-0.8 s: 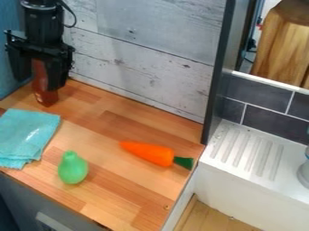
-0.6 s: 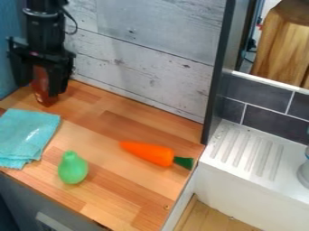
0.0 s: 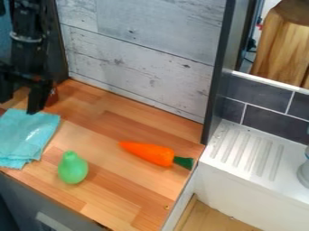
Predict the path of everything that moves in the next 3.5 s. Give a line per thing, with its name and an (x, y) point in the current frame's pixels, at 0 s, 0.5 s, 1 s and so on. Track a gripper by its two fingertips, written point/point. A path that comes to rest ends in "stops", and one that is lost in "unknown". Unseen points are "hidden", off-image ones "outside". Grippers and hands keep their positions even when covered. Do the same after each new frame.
folded turquoise cloth: (22, 137) (22, 137) (22, 137) (30, 139) (85, 136) (96, 123) (102, 116) (101, 117)
black robot gripper: (4, 102)/(32, 114) (1, 117)/(15, 129) (0, 127)/(18, 140) (6, 141)/(33, 147) (63, 138)/(91, 140) (72, 120)/(99, 124) (80, 108)/(106, 115) (86, 105)/(112, 118)

